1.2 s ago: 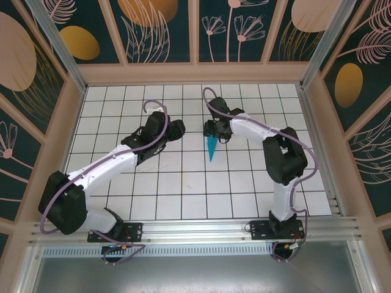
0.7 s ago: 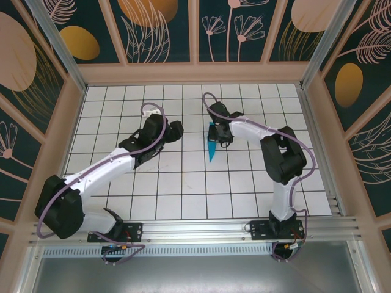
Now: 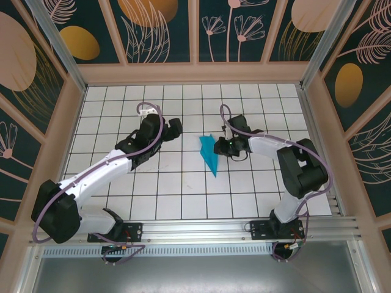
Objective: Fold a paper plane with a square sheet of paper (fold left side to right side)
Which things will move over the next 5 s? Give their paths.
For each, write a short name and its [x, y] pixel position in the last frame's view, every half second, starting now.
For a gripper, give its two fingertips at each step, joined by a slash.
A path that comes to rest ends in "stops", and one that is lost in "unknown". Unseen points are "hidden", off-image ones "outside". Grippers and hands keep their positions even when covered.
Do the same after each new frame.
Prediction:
blue paper plane: [209, 153] [210, 152] [210, 153] [212, 153] [215, 150] [213, 151] [209, 147] [201, 136] [196, 130] stops
robot's left gripper: [157, 127]/[176, 122] [147, 128]/[169, 122] [142, 132]/[163, 125] [141, 132]/[163, 125] [141, 132]/[163, 125] [142, 132]/[163, 125] [142, 132]/[163, 126] [142, 133]/[163, 126] [138, 131]/[160, 125] stops
robot's right gripper: [215, 151]/[217, 152] [208, 147]/[219, 147] [205, 163]/[215, 160] [210, 161]/[215, 159] [215, 153]/[215, 153] [214, 154]/[215, 154] [213, 156]/[216, 156] [210, 150]/[210, 150] [195, 137]/[195, 137] [195, 140]/[196, 140] [193, 137]/[199, 137]

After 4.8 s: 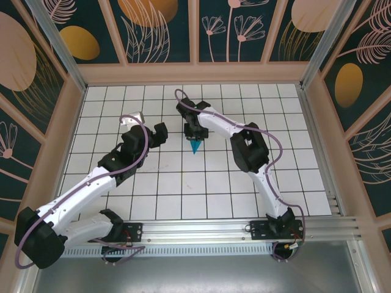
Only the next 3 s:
robot's left gripper: [137, 131]/[160, 125] [133, 126]/[155, 120] [104, 119]/[127, 109] [96, 138]/[118, 130] [103, 139]/[126, 135] [99, 135]/[121, 130] [100, 136]/[121, 131]
robot's right gripper: [194, 139]/[198, 139] [190, 129]/[202, 128] [236, 121]/[258, 122] [269, 138]/[289, 145] [265, 130]/[285, 134] stops

